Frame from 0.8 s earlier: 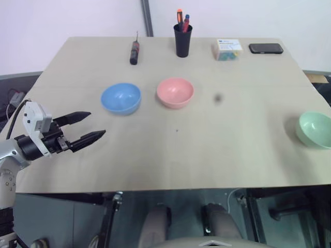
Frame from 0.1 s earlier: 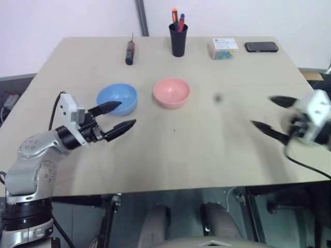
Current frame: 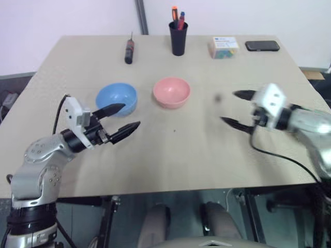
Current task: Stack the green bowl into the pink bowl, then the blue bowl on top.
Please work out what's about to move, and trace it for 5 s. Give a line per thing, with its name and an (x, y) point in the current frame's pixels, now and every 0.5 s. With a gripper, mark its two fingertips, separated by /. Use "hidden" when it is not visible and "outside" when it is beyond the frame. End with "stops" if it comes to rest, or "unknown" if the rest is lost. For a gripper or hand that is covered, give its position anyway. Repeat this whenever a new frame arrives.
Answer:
pink bowl: (172, 92) (172, 91) (175, 86) (190, 99) (204, 113) (213, 120) stops
blue bowl: (117, 99) (115, 99) (114, 98) (117, 98) (119, 97) (120, 96) (124, 94) (133, 92) (137, 93) (137, 93) (133, 94)
green bowl: (312, 128) (313, 127) (314, 127) (316, 128) (318, 129) (319, 129) (319, 129) (320, 129) (321, 130) (322, 130) (288, 95)
left gripper: (125, 105)/(141, 122) (117, 110)/(135, 128) (110, 115)/(129, 132) (111, 111)/(131, 127) (113, 106)/(133, 122) (117, 103)/(135, 115) (128, 100)/(140, 107) (143, 96)/(152, 104) (159, 97)/(165, 113) (172, 102)/(177, 130) (170, 99)/(177, 125)
right gripper: (233, 93)/(220, 117) (201, 98)/(195, 112) (176, 103)/(175, 106) (196, 99)/(191, 112) (216, 95)/(207, 117) (234, 94)/(219, 121) (245, 101)/(227, 126) (266, 110)/(246, 131) (298, 119)/(277, 134) (313, 130)/(299, 139) (278, 108)/(269, 111)

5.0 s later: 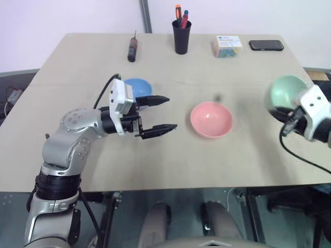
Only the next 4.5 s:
blue bowl: (133, 94) (138, 92) (137, 93) (137, 93) (137, 93) (136, 93) (140, 88) (163, 93) (191, 100) (219, 108)
green bowl: (288, 95) (215, 119) (214, 118) (216, 115) stops
left gripper: (170, 99)/(177, 125) (162, 102)/(173, 126) (159, 100)/(170, 124) (158, 99)/(169, 122) (144, 91)/(159, 113) (138, 95)/(148, 112) (145, 97)/(152, 106) (157, 95)/(163, 107) (169, 91)/(176, 110) (182, 88)/(188, 113)
right gripper: (278, 108)/(269, 111) (214, 124)/(209, 135) (210, 112)/(200, 130) (210, 105)/(197, 126) (211, 102)/(197, 127) (227, 104)/(211, 129) (242, 107)/(222, 131) (249, 112)/(228, 134) (254, 116)/(233, 138) (260, 121)/(238, 142)

